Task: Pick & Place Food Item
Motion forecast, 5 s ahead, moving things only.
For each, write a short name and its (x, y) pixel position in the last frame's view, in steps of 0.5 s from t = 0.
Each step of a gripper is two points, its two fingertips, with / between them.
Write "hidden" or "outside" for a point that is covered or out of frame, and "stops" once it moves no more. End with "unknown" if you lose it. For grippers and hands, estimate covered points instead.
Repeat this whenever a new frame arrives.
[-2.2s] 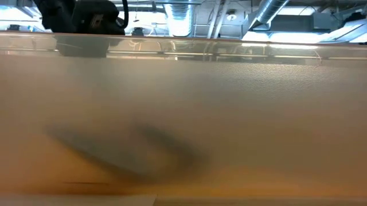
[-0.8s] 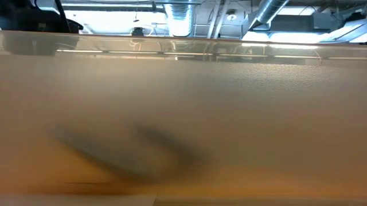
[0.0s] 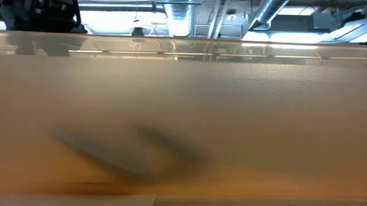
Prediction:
red snack box: hidden hidden hidden hidden (81, 29) (143, 1) hidden hidden hidden hidden hidden
left gripper: outside outside outside outside (87, 26)/(73, 26) (123, 30)/(130, 16) (166, 16)/(152, 10) (179, 9)/(172, 5) (190, 3)/(189, 1) outside outside

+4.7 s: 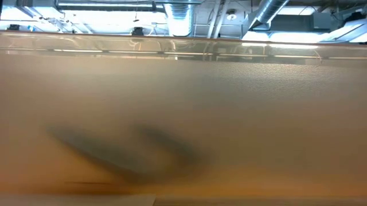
left gripper: outside outside (186, 8)/(189, 6) (175, 19)/(181, 15) (164, 14)/(168, 13) (151, 6)/(153, 5) (147, 6)/(149, 5) (147, 6)/(149, 5) (149, 5)/(150, 3) stops

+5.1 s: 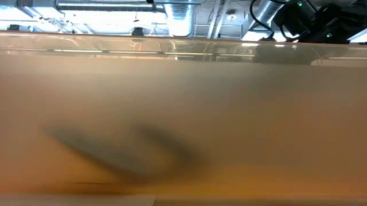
left gripper: (150, 3)/(151, 2) (150, 2)/(152, 1) (150, 2)/(152, 1) (150, 2)/(152, 1) outside outside outside outside outside (183, 21)/(187, 17) outside

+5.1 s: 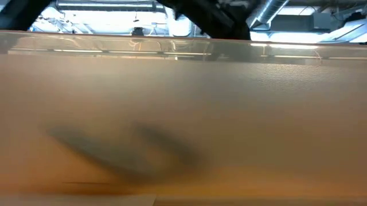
left gripper: outside outside outside outside outside outside (217, 13)/(220, 9) outside outside (224, 30)/(219, 26) outside

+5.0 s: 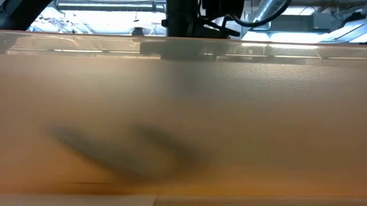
red and white chip bag: hidden hidden hidden hidden hidden hidden hidden (178, 37) (154, 39) hidden hidden
left gripper: outside outside outside outside outside (189, 62)/(188, 60) (188, 34)/(189, 33) (173, 18)/(176, 16) (144, 39)/(146, 37) outside outside

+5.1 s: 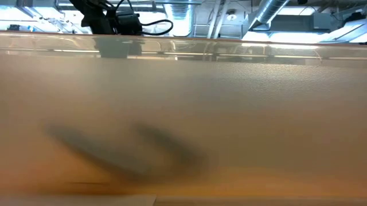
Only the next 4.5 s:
left gripper: outside outside (112, 9)/(115, 6) outside (131, 7)/(133, 6) (134, 8)/(136, 7) (137, 9)/(140, 9) (137, 10)/(140, 10) (139, 9)/(142, 9) (143, 8)/(146, 8)
right gripper: (300, 3)/(304, 3) (298, 3)/(302, 3) (298, 3)/(302, 3) (307, 19)/(324, 21) (340, 39)/(359, 42) outside outside outside outside outside

